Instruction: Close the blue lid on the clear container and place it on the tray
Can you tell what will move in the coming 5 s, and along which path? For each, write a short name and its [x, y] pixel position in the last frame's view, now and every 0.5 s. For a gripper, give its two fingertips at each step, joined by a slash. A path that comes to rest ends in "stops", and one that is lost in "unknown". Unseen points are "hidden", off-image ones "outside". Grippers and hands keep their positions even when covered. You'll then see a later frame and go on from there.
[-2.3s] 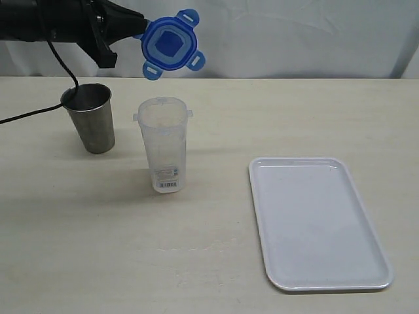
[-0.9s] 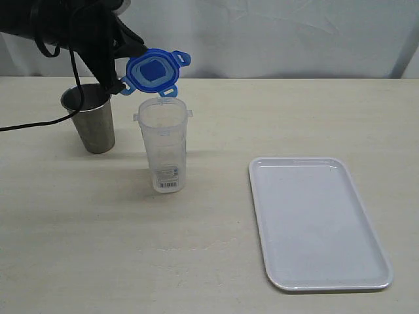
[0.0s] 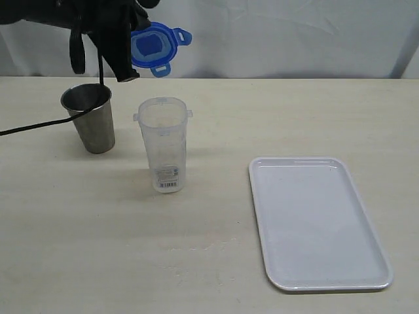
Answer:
blue lid: [151, 45] [157, 51] [163, 57] [163, 66] [163, 75] [163, 81] [162, 81] [161, 81] [162, 78] [163, 78] [162, 87]
left gripper: [149, 27]/[145, 22] [156, 36]/[151, 31] [162, 45]/[157, 40] [164, 57]/[158, 51] [164, 69]/[157, 63] [164, 76]/[157, 71] [163, 77]/[157, 72] [163, 78]/[157, 73] [163, 76]/[156, 71] [163, 79]/[157, 74] [163, 92]/[156, 87]

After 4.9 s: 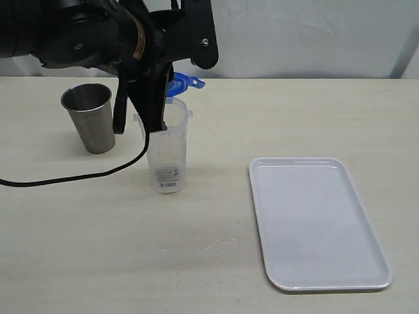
blue lid: [163, 86] [163, 96] [164, 104] [163, 106] [162, 109] stops
left gripper: [164, 91]/[157, 86] [165, 104]/[159, 99] [167, 113]/[162, 108] [167, 118]/[162, 113] [168, 124]/[163, 118] [169, 130]/[164, 122] [174, 136]/[164, 118] [175, 127]/[173, 93] [177, 118]/[183, 69] [153, 97]/[152, 71] [165, 116]/[173, 96]

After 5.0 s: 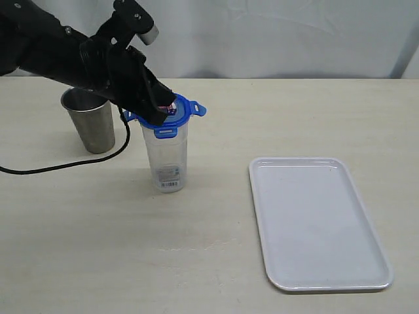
left gripper: [166, 118]/[175, 98] [170, 120]/[178, 102] [159, 103]/[165, 88] [125, 81]/[120, 70] [119, 159]/[95, 138] [138, 196]/[116, 173] [152, 186]/[127, 161] [159, 193]/[142, 158] [158, 188]/[140, 152] [145, 194]/[137, 153] [125, 175]/[127, 136]

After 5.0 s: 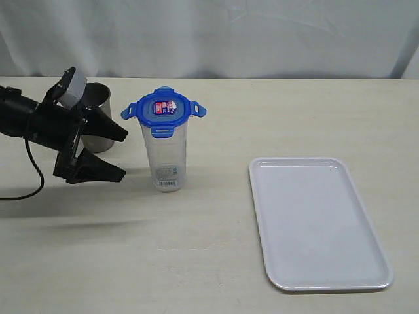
blue lid: [164, 109] [164, 109] [166, 109] [168, 110] [171, 111] [172, 113] [172, 113] [173, 112] [173, 109] [173, 106] [172, 99]
clear plastic container: [166, 145] [166, 145] [167, 145] [169, 146] [172, 147] [174, 148] [174, 148] [174, 148] [174, 148] [174, 150] [171, 142]
left gripper: [125, 174]/[127, 134] [139, 190]/[145, 152] [150, 181]/[152, 144] [162, 174]/[159, 139] [174, 172]/[169, 139] [184, 167]/[177, 139] [185, 164]/[178, 139] [187, 161]/[179, 138] [189, 160]/[182, 138] [190, 161]/[185, 140] [189, 154]/[181, 132]

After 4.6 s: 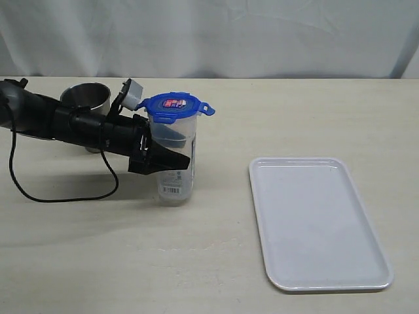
blue lid: [173, 105] [171, 99] [170, 99] [169, 99] [168, 99] [167, 99] [164, 98] [157, 96] [153, 97] [155, 102] [157, 108]
clear plastic container: [174, 150] [171, 142] [171, 142] [171, 141] [170, 141] [169, 141] [166, 140] [160, 137] [157, 137] [158, 140] [160, 143]
left gripper: [190, 162]/[185, 140] [189, 154]/[181, 132] [189, 154]/[181, 132] [188, 154]/[181, 132] [187, 154]/[180, 132] [186, 154]/[179, 131] [184, 153]/[177, 130] [178, 151]/[171, 128] [174, 151]/[167, 129] [174, 156]/[168, 132] [176, 161]/[169, 135]
right gripper: outside [345, 64]/[384, 115] [246, 58]/[272, 58] [182, 104]/[208, 107] [180, 104]/[205, 107] [178, 103]/[202, 107] [177, 101]/[197, 106] [171, 99]/[189, 105] [168, 100]/[185, 107] [169, 106]/[186, 112] [171, 113]/[189, 119]

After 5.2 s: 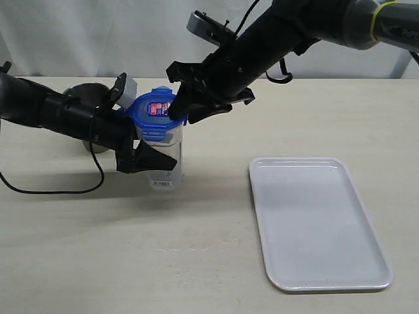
blue lid: [158, 111] [172, 109] [171, 106] [171, 108] [171, 107] [171, 107] [171, 107] [170, 106] [170, 105] [172, 109] [173, 108]
clear plastic container: [160, 145] [172, 147] [172, 146] [172, 146] [172, 147] [172, 147] [172, 147] [170, 145] [171, 145] [172, 148] [173, 149]
left gripper: [177, 163]/[170, 137] [189, 164]/[183, 139] [188, 162]/[182, 137] [188, 163]/[182, 138] [187, 163]/[183, 138] [187, 163]/[183, 138] [187, 163]/[183, 138] [186, 161]/[182, 137] [186, 160]/[181, 136] [187, 165]/[183, 140] [188, 167]/[183, 141]
right gripper: [172, 116]/[191, 122] [181, 102]/[187, 106] [170, 140]/[177, 144] [170, 152]/[179, 155] [166, 125]/[177, 129] [168, 135]/[179, 139] [172, 152]/[181, 156] [166, 158]/[177, 160] [168, 163]/[180, 165] [169, 170]/[182, 172] [164, 102]/[173, 106]

